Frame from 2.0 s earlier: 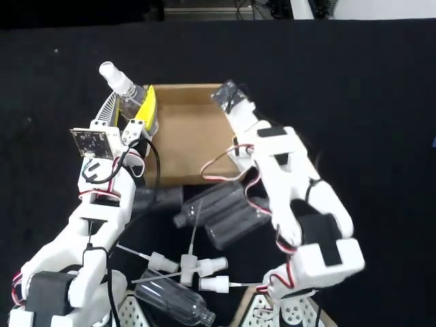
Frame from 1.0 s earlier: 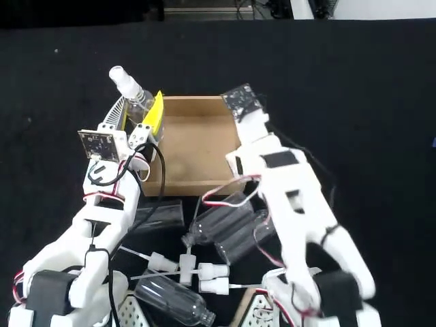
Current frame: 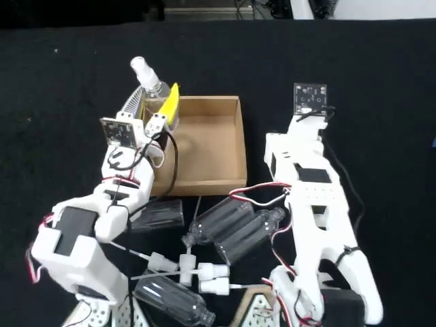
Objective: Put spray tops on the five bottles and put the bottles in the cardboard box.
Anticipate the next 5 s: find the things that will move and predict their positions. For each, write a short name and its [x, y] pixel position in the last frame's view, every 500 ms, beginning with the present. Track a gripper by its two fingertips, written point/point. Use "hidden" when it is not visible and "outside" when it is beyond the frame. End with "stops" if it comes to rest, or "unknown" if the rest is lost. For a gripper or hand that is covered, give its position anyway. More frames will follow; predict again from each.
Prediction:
cardboard box: [193, 145] [193, 145] [193, 145] [192, 145] [191, 145] [189, 147] [189, 159] [190, 162] stops
clear bottle with white spray top: [156, 97] [151, 104] [155, 104] [151, 105] [147, 107] [145, 108] [148, 111] [151, 115] [152, 115] [155, 114] [158, 123]
clear plastic bottle: [148, 217] [148, 217] [148, 217] [148, 217] [148, 217] [148, 217] [148, 228] [147, 233] stops
clear plastic bottle: [218, 220] [218, 220] [218, 220] [218, 220] [218, 220] [217, 221] [220, 231] stops
clear plastic bottle: [249, 235] [249, 235] [249, 235] [249, 235] [249, 235] [249, 236] [259, 250] [263, 255] stops
left gripper: [142, 85]/[176, 83] [138, 94]/[169, 92] [144, 93]/[174, 94] [140, 91]/[171, 92] [136, 88]/[169, 90] [133, 88]/[166, 89] [137, 92]/[169, 95] [139, 96]/[171, 98] [138, 100]/[171, 100] [143, 103]/[173, 103] [146, 108]/[184, 110]
right gripper: [294, 155]/[305, 155] [294, 155]/[305, 155] [294, 155]/[305, 155] [273, 154]/[284, 153] [252, 153]/[263, 151] [238, 157]/[249, 154] [237, 169]/[247, 165] [241, 168]/[252, 164] [278, 158]/[288, 157] [303, 155]/[314, 156] [305, 156]/[316, 157]

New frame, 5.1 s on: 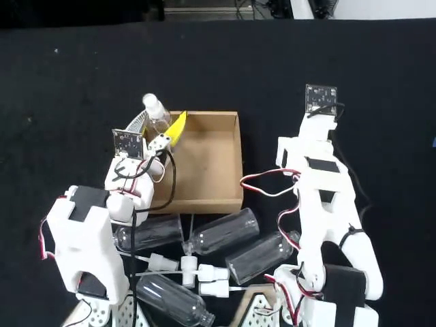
left gripper: [146, 109]/[186, 111] [146, 110]/[198, 119] [144, 106]/[195, 116] [136, 125]/[182, 133] [122, 147]/[146, 148] [136, 157]/[156, 159] [140, 160]/[159, 163] [141, 162]/[157, 165] [141, 162]/[155, 165] [140, 160]/[153, 163] [137, 158]/[151, 161]

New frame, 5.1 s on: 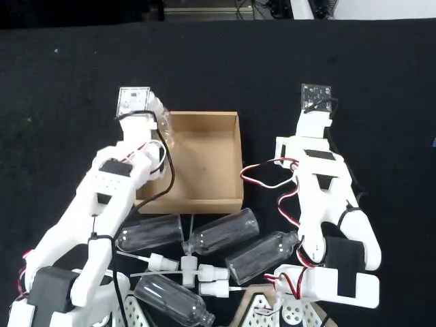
clear plastic bottle: [146, 234] [146, 234] [146, 234] [146, 234] [149, 235] [152, 237] [153, 238] [157, 239] [158, 239] [149, 233] [123, 223]
left gripper: [137, 158]/[151, 161] [134, 184]/[148, 195] [131, 209]/[145, 230] [128, 226]/[141, 256] [126, 229]/[138, 261] [127, 230]/[140, 258] [130, 231]/[141, 259] [135, 233]/[144, 263] [137, 233]/[146, 259] [129, 228]/[138, 252] [103, 219]/[113, 243]

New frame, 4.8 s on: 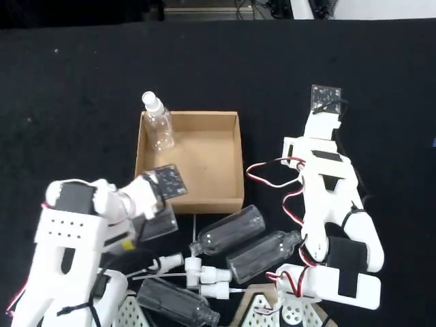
clear plastic bottle: [142, 228] [95, 215] [31, 187] [52, 181] [74, 172] [83, 168] [89, 166] [82, 170] [76, 184] [78, 186] [78, 193]
left gripper: [121, 223]/[130, 248] [75, 211]/[87, 236] [20, 200]/[48, 195] [31, 194]/[58, 187] [3, 196]/[30, 185] [27, 192]/[63, 182] [31, 160]/[68, 148] [53, 150]/[91, 138] [10, 181]/[46, 167] [10, 185]/[47, 172] [27, 184]/[71, 172]

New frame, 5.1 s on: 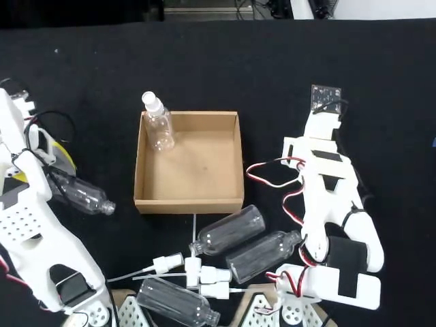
clear plastic bottle: [78, 194] [65, 206] [65, 206] [65, 206] [64, 205] [54, 211] [37, 228] [30, 238] [28, 238] [29, 236] [31, 234]
left gripper: [31, 184]/[76, 172] [5, 208]/[42, 194] [3, 217]/[23, 197] [46, 196]/[74, 224] [50, 199]/[81, 232] [35, 211]/[66, 240] [14, 225]/[41, 251] [12, 230]/[39, 252] [24, 224]/[55, 244] [29, 214]/[63, 229] [34, 202]/[70, 213]

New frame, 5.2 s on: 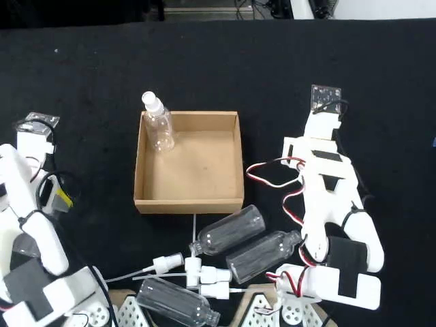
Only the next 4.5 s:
clear plastic bottle: [31, 233] [41, 227] [47, 222] [37, 227] [21, 228] [20, 230] [19, 228] [16, 222] [14, 216] [43, 199]
left gripper: [35, 198]/[72, 206] [39, 202]/[74, 214] [41, 206]/[74, 221] [31, 209]/[64, 223] [15, 212]/[48, 225] [17, 219]/[49, 238] [14, 217]/[48, 233] [12, 210]/[45, 220] [9, 203]/[42, 208] [26, 178]/[57, 172]

